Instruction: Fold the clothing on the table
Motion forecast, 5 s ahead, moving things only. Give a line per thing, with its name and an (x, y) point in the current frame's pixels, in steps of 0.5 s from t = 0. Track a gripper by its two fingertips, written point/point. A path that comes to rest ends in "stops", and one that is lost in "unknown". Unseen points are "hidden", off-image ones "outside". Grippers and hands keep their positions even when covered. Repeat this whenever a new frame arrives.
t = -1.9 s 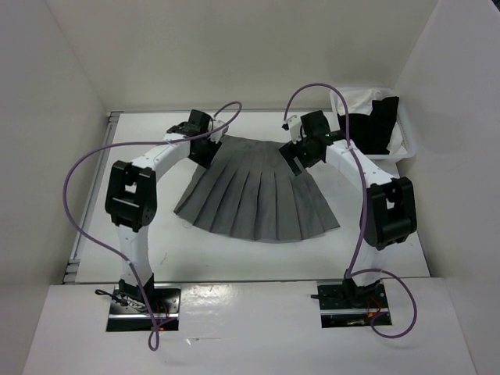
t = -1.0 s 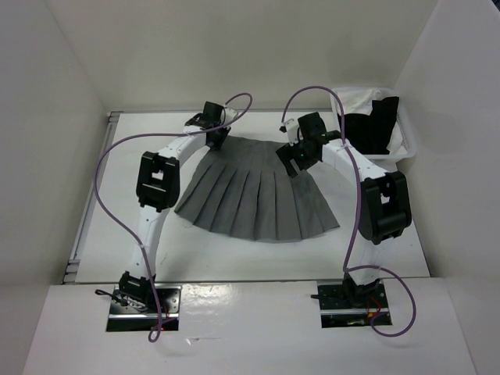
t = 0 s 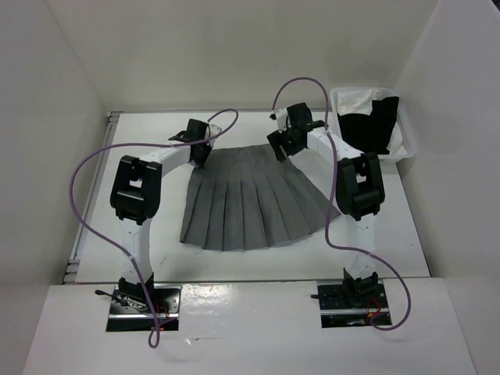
gray pleated skirt: (251, 200) (252, 200) (252, 200) (256, 204) (254, 212) (251, 215) stops
robot's left gripper: (199, 165)/(199, 165) (199, 165)/(200, 165) (199, 166)/(200, 166) (201, 168)/(201, 168) (202, 175)/(202, 175) (188, 168)/(194, 171) (181, 163)/(196, 168) (190, 167)/(195, 168) (190, 164)/(197, 165) (194, 160)/(201, 162) (195, 164)/(202, 166)
robot's right gripper: (278, 159)/(293, 149) (278, 155)/(290, 149) (282, 151)/(282, 151) (289, 155)/(289, 155) (299, 169)/(299, 169) (306, 164)/(316, 160) (302, 157)/(313, 153) (297, 154)/(306, 151) stops

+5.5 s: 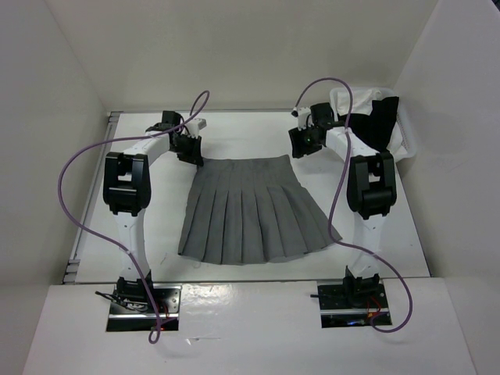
gray pleated skirt: (250, 214) (250, 214) (250, 214) (250, 214) (250, 212) (249, 200) (246, 172) (246, 157) (251, 157) (241, 169) (242, 191)
robot's left gripper: (201, 164)/(203, 164) (202, 164)/(203, 164) (202, 164)/(203, 164) (202, 164)/(203, 165) (202, 164)/(203, 165) (203, 146)/(204, 146) (201, 116)/(203, 117) (201, 118)/(202, 118) (192, 113)/(194, 114) (163, 124)/(165, 126) (171, 162)/(173, 164)
robot's right gripper: (292, 156)/(303, 152) (285, 163)/(294, 159) (283, 158)/(292, 154) (284, 159)/(291, 157) (285, 158)/(285, 158) (288, 148)/(288, 148) (293, 123)/(293, 123) (298, 108)/(298, 108) (302, 107)/(302, 107) (318, 123)/(318, 123) (310, 141)/(310, 141)

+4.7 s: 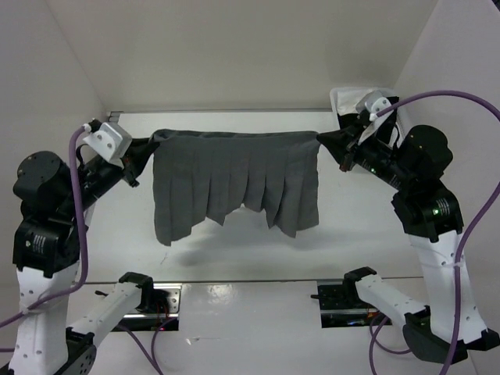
gray pleated skirt: (236, 177) (245, 200) (250, 194) (248, 177) (247, 182) (249, 197) (248, 199) (246, 194) (244, 190) (244, 207) (242, 223)
robot's left gripper: (157, 137)/(159, 138) (179, 167)/(180, 169) (197, 136)/(198, 137) (194, 121)/(195, 122) (190, 135)/(191, 136) (187, 167)/(189, 169) (185, 178)/(186, 179) (180, 164)/(181, 165) (173, 139)/(175, 141) (171, 168)/(172, 169) (168, 199)/(169, 200)
robot's right gripper: (318, 133)/(318, 133) (301, 143)/(301, 143) (287, 135)/(287, 135) (293, 123)/(293, 123) (296, 127)/(296, 127) (295, 157)/(295, 157) (295, 179)/(295, 179) (294, 154)/(294, 154) (295, 131)/(295, 131) (298, 160)/(298, 160) (284, 209)/(284, 209)

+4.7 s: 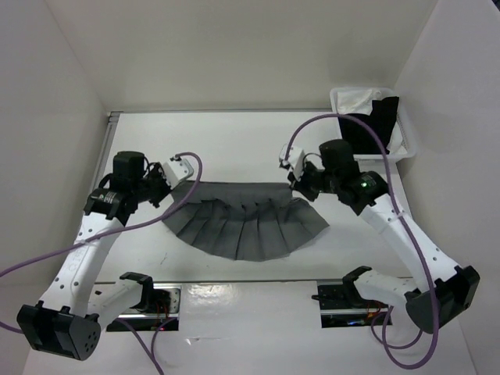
robot's left gripper: (170, 186)/(171, 187) (163, 197)/(167, 204) (149, 189)/(164, 210) (164, 185)/(179, 204) (175, 191)/(189, 206) (175, 193)/(189, 207) (175, 193)/(189, 207) (176, 193)/(190, 207) (167, 186)/(184, 201) (155, 176)/(179, 187) (150, 178)/(176, 185)
robot's right gripper: (291, 186)/(291, 186) (283, 218)/(283, 218) (288, 234)/(291, 214) (279, 218)/(289, 197) (290, 194)/(307, 178) (289, 201)/(304, 186) (294, 199)/(310, 185) (301, 187)/(318, 173) (286, 173)/(306, 159) (263, 208)/(280, 193) (261, 218)/(278, 203)

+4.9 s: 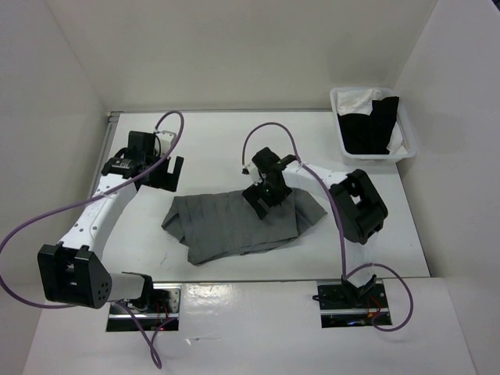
gray pleated skirt: (240, 223) (239, 215) (239, 205) (239, 203) (240, 203) (241, 203) (242, 203) (241, 203) (240, 203) (238, 204) (236, 205)
robot's left gripper: (150, 178)/(176, 185) (150, 179)/(176, 186) (153, 180)/(178, 188) (166, 180)/(183, 188) (176, 181)/(188, 187) (185, 192)/(185, 192) (183, 197)/(183, 197) (179, 200)/(179, 200) stops
robot's right gripper: (261, 218)/(277, 203) (260, 207)/(276, 191) (260, 196)/(276, 180) (273, 185)/(290, 167) (286, 184)/(304, 168) (288, 186)/(306, 171) (304, 177)/(322, 166) (300, 180)/(316, 171) (300, 182)/(314, 174) (287, 187)/(298, 179) (291, 190)/(293, 189)

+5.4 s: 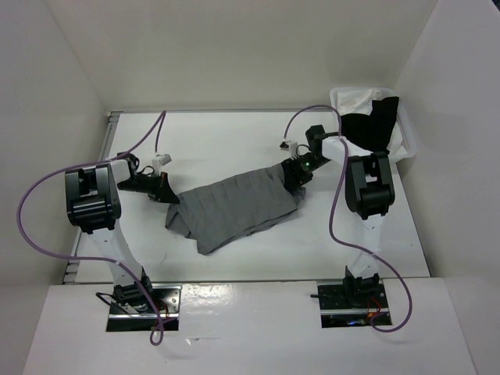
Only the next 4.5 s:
gray pleated skirt: (234, 207) (235, 206) (235, 207) (235, 207) (235, 207) (234, 206) (242, 199) (236, 195) (233, 197) (228, 204)
robot's left gripper: (179, 201)/(179, 201) (178, 201)/(178, 201) (178, 201)/(178, 201) (179, 201)/(179, 201) (179, 201)/(179, 201) (179, 202)/(179, 202) (191, 199)/(191, 199) (196, 198)/(196, 198) stops
robot's right gripper: (284, 194)/(291, 190) (296, 189)/(305, 186) (293, 191)/(300, 189) (293, 194)/(298, 193) (288, 196)/(292, 195) (288, 197)/(288, 197) (294, 181)/(294, 181) (267, 167)/(267, 167) (252, 174)/(252, 174) (227, 187)/(227, 187)

